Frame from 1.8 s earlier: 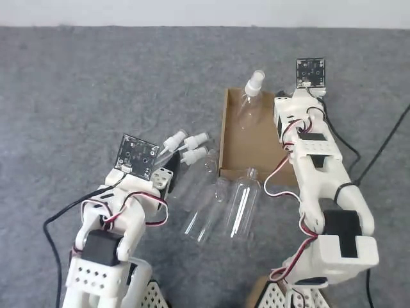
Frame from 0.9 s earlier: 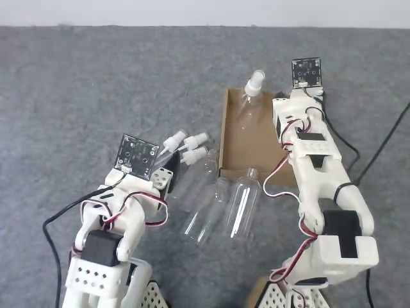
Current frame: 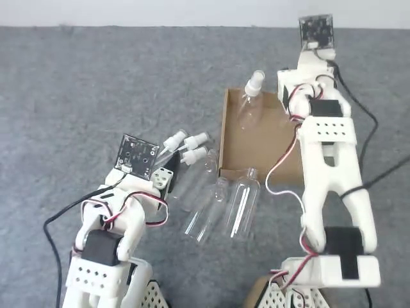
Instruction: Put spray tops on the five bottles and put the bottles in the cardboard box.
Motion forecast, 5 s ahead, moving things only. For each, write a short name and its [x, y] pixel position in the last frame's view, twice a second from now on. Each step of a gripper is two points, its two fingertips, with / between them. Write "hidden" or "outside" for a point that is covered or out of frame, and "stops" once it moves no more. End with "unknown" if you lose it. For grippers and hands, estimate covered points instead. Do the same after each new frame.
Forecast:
clear plastic bottle: [243, 205] [243, 205] [243, 205] [243, 205] hidden [241, 205] [243, 201] [267, 188] [318, 173] hidden [340, 210]
right gripper: [288, 81]/[318, 82] [280, 111]/[309, 107] [251, 185]/[280, 177] [232, 205]/[258, 196] [231, 209]/[256, 201] [231, 207]/[254, 201] [233, 204]/[256, 198] [255, 189]/[280, 184] [310, 178]/[336, 175] [327, 192]/[351, 191] [332, 207]/[355, 207]

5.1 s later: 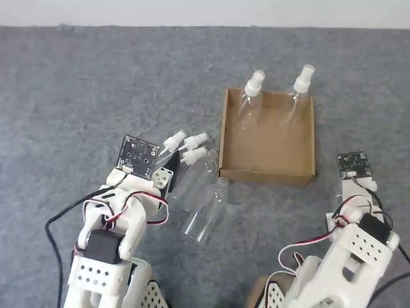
clear plastic bottle: [340, 210] [338, 214] [347, 203] [354, 196] hidden hidden hidden hidden [367, 194] stops
white spray top: [161, 151] [161, 151] [161, 151] [161, 151] [161, 151] [162, 152] [162, 152] [162, 153] [161, 154] [154, 153] [147, 149]
left gripper: [173, 151]/[178, 151] [173, 151]/[178, 151] [172, 150]/[177, 150] [161, 156]/[166, 157] [146, 149]/[155, 150] [137, 139]/[150, 141] [146, 136]/[160, 139] [155, 133]/[169, 138] [163, 131]/[176, 137] [163, 135]/[172, 141] [158, 131]/[165, 138]
right gripper: [330, 210]/[352, 210] [330, 212]/[352, 212] [340, 204]/[364, 202] [343, 207]/[368, 201] [348, 202]/[372, 196] [354, 196]/[379, 191] [355, 198]/[379, 193] stops

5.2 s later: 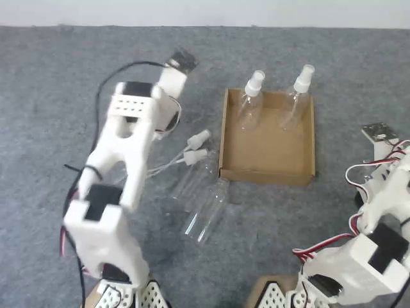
white spray top: [143, 146] hidden [125, 158] [122, 159] [120, 160] [111, 155] hidden hidden hidden hidden hidden
left gripper: [154, 128]/[162, 134] [132, 132]/[141, 136] [104, 139]/[119, 138] [111, 138]/[129, 137] [119, 139]/[129, 140] [110, 132]/[121, 133] [137, 156]/[148, 158] [143, 166]/[154, 168] [145, 171]/[156, 174] stops
right gripper: [356, 200]/[380, 196] [358, 191]/[382, 186] [358, 190]/[382, 185] [358, 190]/[382, 185] [358, 190]/[382, 185] [358, 190]/[382, 185] [359, 193]/[382, 187] [359, 193]/[383, 188] [360, 191]/[384, 186] [359, 185]/[383, 181] [354, 183]/[379, 179]

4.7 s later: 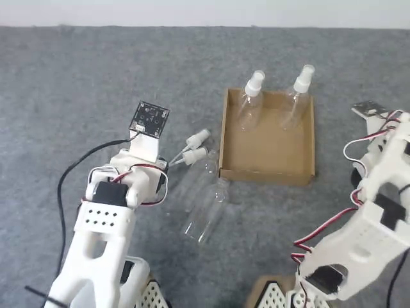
white spray top: hidden hidden hidden hidden hidden [127, 122] [129, 107] [137, 102] [147, 114] [158, 129] [170, 140]
left gripper: [145, 173]/[156, 175] [145, 173]/[156, 175] [145, 173]/[156, 175] [145, 173]/[156, 175] [139, 150]/[152, 152] [123, 93]/[141, 93] [112, 68]/[132, 63] [117, 65]/[136, 59] [128, 78]/[146, 73] [139, 95]/[157, 90] [153, 109]/[171, 107]
right gripper: [354, 183]/[379, 179] [354, 183]/[379, 179] [352, 182]/[374, 180] [353, 175]/[375, 172] [318, 166]/[340, 160] [229, 173]/[250, 159] [188, 189]/[207, 172] [174, 196]/[193, 178] [170, 193]/[191, 175] [169, 189]/[189, 170] [169, 180]/[189, 159]

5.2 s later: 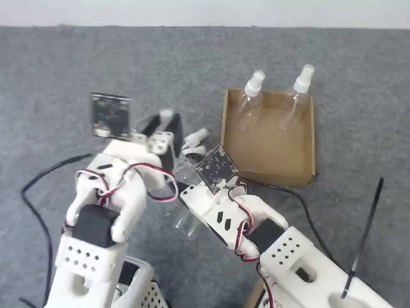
clear plastic bottle: [195, 182] [195, 182] [195, 182] [195, 182] [197, 175] [197, 157] [196, 135] [206, 141] [222, 142] [241, 137] [255, 134]
white spray top: [176, 144] [176, 148] [178, 153] [179, 156] [181, 148] [181, 129] [181, 105] [196, 111] [217, 114] [240, 111] [257, 109]
left gripper: [159, 115]/[177, 113] [156, 114]/[180, 114] [145, 110]/[167, 114] [158, 122]/[169, 123] [137, 126]/[160, 129] [138, 136]/[171, 147] [167, 150]/[204, 174] [174, 152]/[211, 179] [174, 154]/[214, 176] [159, 147]/[184, 159] [140, 139]/[150, 142]
right gripper: [169, 175]/[189, 154] [169, 174]/[189, 153] [169, 173]/[190, 153] [170, 173]/[190, 154] [171, 166]/[195, 149] [171, 148]/[197, 133] [171, 127]/[196, 113] [181, 128]/[209, 115] [199, 126]/[229, 116] [221, 117]/[250, 111] [237, 109]/[267, 106]

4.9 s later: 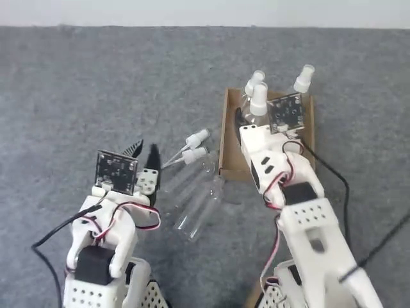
clear plastic bottle: [256, 133] [251, 137] [250, 137] [248, 137] [249, 136] [256, 131] [256, 130] hidden [261, 148] stops
white spray top: [258, 108] [254, 113] [254, 114] [251, 114] [253, 112] [264, 103] [264, 101] hidden hidden hidden hidden
clear bottle with spray top: [251, 101] [251, 101] [251, 101] [251, 101] [252, 100] [258, 97] [254, 98] [254, 85] [264, 111] stops
clear bottle with spray top: [297, 99] [297, 99] [297, 99] [297, 99] [297, 99] [297, 99] [297, 99] [301, 101] [300, 109] [302, 106] [302, 106]
left gripper: [143, 139]/[154, 143] [129, 136]/[134, 137] stops
right gripper: [238, 108]/[268, 105] [234, 114]/[264, 109] [233, 114]/[263, 110] [232, 114]/[261, 110] [233, 113]/[264, 109] [236, 113]/[273, 109] [237, 115]/[277, 110] [237, 110]/[281, 105] [238, 108]/[283, 103] [246, 114]/[293, 107] [247, 125]/[289, 119]

